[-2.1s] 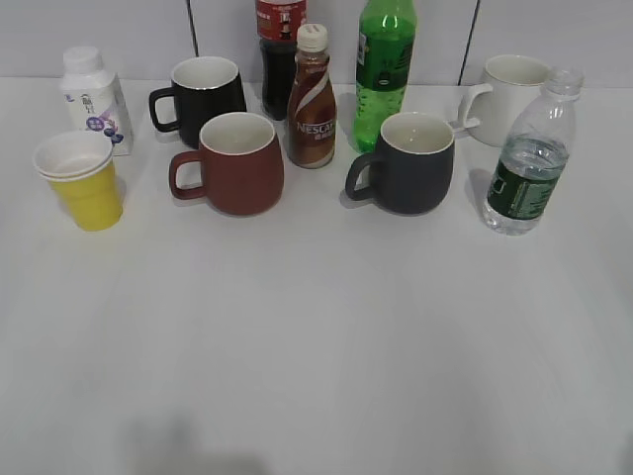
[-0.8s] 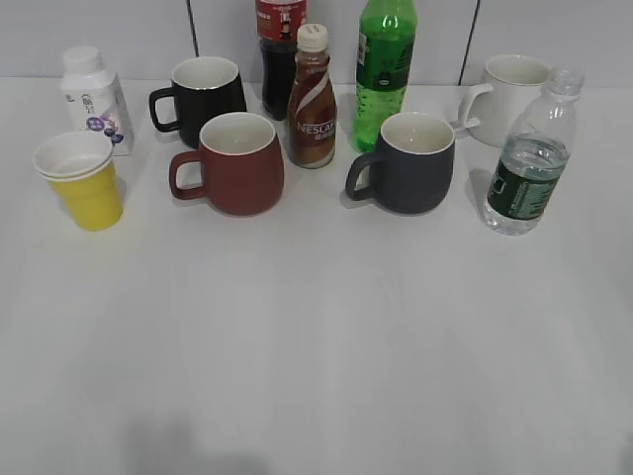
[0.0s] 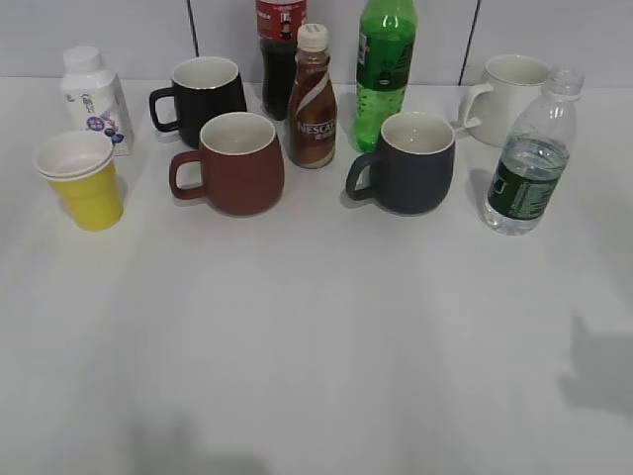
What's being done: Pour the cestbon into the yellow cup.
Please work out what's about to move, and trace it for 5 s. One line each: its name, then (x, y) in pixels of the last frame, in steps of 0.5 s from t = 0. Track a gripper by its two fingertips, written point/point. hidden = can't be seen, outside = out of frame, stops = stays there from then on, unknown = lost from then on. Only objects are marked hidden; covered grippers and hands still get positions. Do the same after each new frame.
yellow paper cup: (82, 180) (82, 180) (88, 174) (88, 174) (87, 173) (85, 172) (83, 173) (113, 174) (153, 176) (193, 178) (213, 189)
clear water bottle with dark green label: (531, 156) (531, 156) (531, 156) (531, 156) (531, 156) (531, 156) (531, 156) (531, 156) (531, 156) (531, 156) (523, 146)
robot's left gripper: outside outside (27, 161)/(71, 167) (24, 182)/(81, 191) (61, 199)/(112, 209) (84, 183)/(131, 193) (93, 180)/(124, 187) (104, 182)/(133, 194) (184, 200)/(208, 220) (232, 191)/(255, 217) (246, 191)/(268, 219)
robot's right gripper: outside outside (606, 128)/outside (608, 122)/outside (608, 121)/outside (608, 120)/outside (606, 130)/outside (551, 209)/(614, 203) (508, 207)/(566, 202) (492, 198)/(547, 195) (482, 155)/(528, 151)

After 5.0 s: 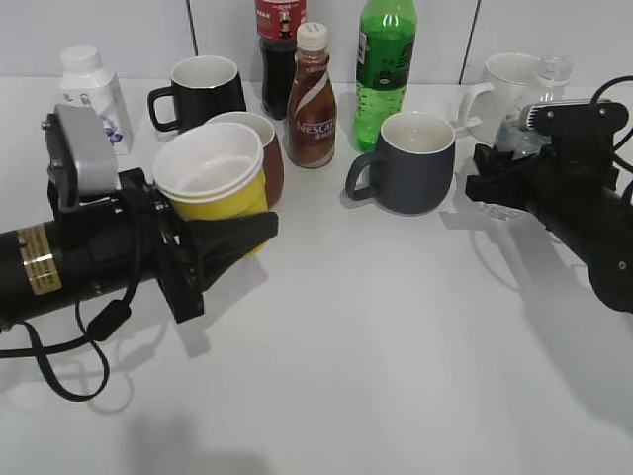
yellow paper cup: (215, 190) (237, 204) (320, 224) (329, 218) (352, 221) (358, 215) (363, 224) (364, 226) (367, 231) (368, 236) (369, 240)
clear water bottle with dark green label: (522, 144) (544, 104) (502, 51) (463, 48) (456, 63) (451, 81) (443, 96) (439, 105) stops
robot's left gripper: (247, 192)/(268, 221) (265, 204)/(285, 234) (330, 231)/(351, 265) (334, 226)/(357, 255) (360, 228)/(383, 257) (364, 221)/(388, 251) (370, 232)/(392, 264) (371, 234)/(392, 267) (374, 241)/(393, 276) (374, 241)/(393, 276) (376, 246)/(394, 283)
robot's right gripper: (484, 155)/(526, 151) (498, 129)/(543, 119) (453, 83)/(495, 49) (418, 76)/(448, 28) (419, 80)/(440, 26) (422, 95)/(433, 41) (416, 107)/(420, 54) (413, 114)/(413, 62) stops

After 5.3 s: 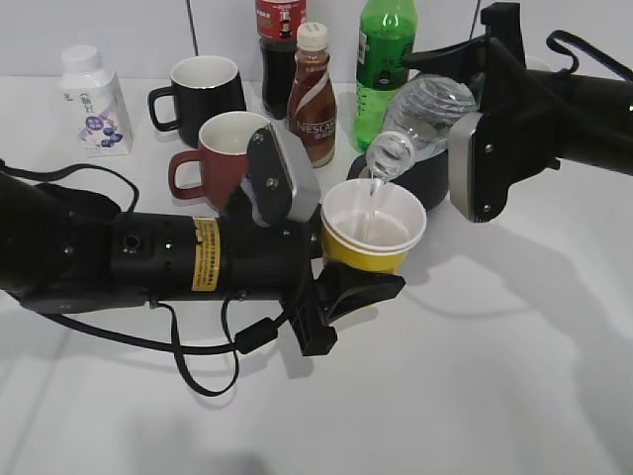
yellow paper cup: (370, 241) (371, 241) (372, 247) (373, 248) (373, 248) (368, 231) (317, 175) (204, 108) (103, 86) (72, 105) (79, 129)
clear water bottle with dark green label: (439, 111) (438, 112) (437, 113) (437, 113) (437, 114) (442, 94) (450, 45) (476, 5) (515, 27) (565, 80) (579, 89)
robot's left gripper: (376, 248)/(394, 284) (377, 248)/(395, 284) (379, 253)/(397, 291) (380, 254)/(397, 292) (380, 254)/(397, 292) (381, 247)/(399, 283) (347, 186)/(371, 215) (219, 109)/(246, 130) (121, 98)/(152, 112) (89, 123)/(120, 130) (94, 140)/(123, 146)
robot's right gripper: (414, 114)/(411, 63) (415, 113)/(411, 64) (415, 114)/(411, 65) (416, 114)/(410, 65) (416, 114)/(411, 65) (410, 117)/(417, 63) (390, 58)/(424, 18) outside (476, 9)/(521, 4) (524, 94)/(568, 91) (533, 101)/(579, 96)

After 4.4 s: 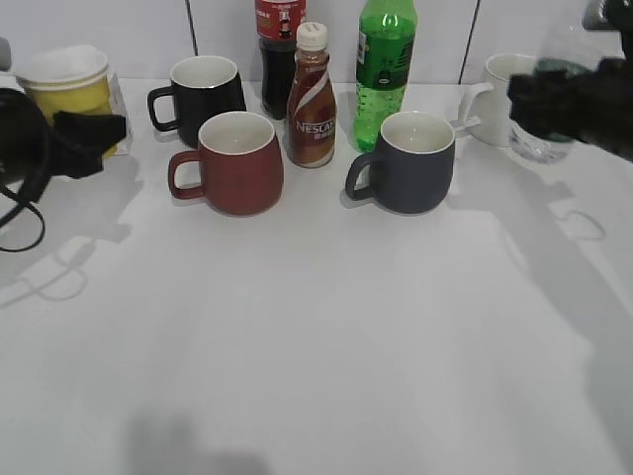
yellow paper cup: (71, 102) (77, 127) (102, 149) (115, 160) (116, 165) (113, 170) stops
clear water bottle with dark green label: (563, 79) (578, 89) (579, 89) (578, 90) (568, 100) (548, 111) (546, 111) (541, 116) (530, 134) stops
robot's left gripper: (87, 118)/(118, 126) (91, 137)/(121, 143) (111, 152)/(139, 159) (124, 167)/(155, 177) (116, 163)/(152, 175) (111, 175)/(147, 187) (106, 193)/(148, 208) (98, 197)/(142, 212) (93, 195)/(138, 210) (83, 206)/(130, 219) (67, 200)/(116, 209)
robot's right gripper: (520, 86)/(564, 84) (533, 101)/(579, 96) (533, 101)/(579, 96) (533, 102)/(579, 96) (530, 109)/(575, 103) (502, 127)/(544, 121) (501, 126)/(542, 119) (499, 132)/(540, 124) (490, 150)/(529, 142) (482, 154)/(532, 145) (491, 176)/(542, 170)

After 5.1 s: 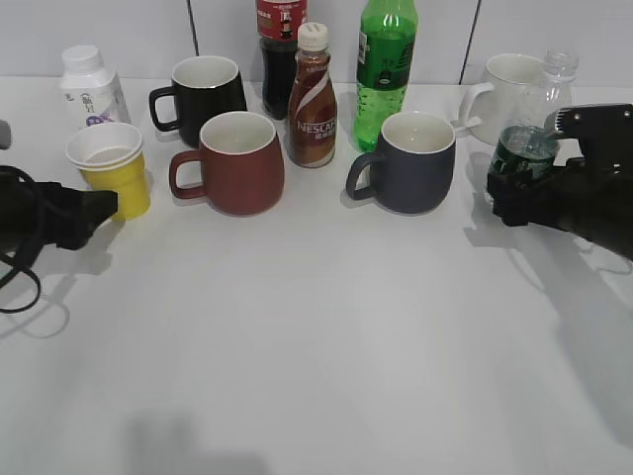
robot's left gripper: (62, 196)/(110, 203) (36, 197)/(90, 204) outside/(27, 223) outside outside outside outside outside outside stops
robot's right gripper: (495, 183)/(547, 178) (515, 200)/(569, 193) (564, 220)/(628, 213) outside outside outside outside outside outside stops

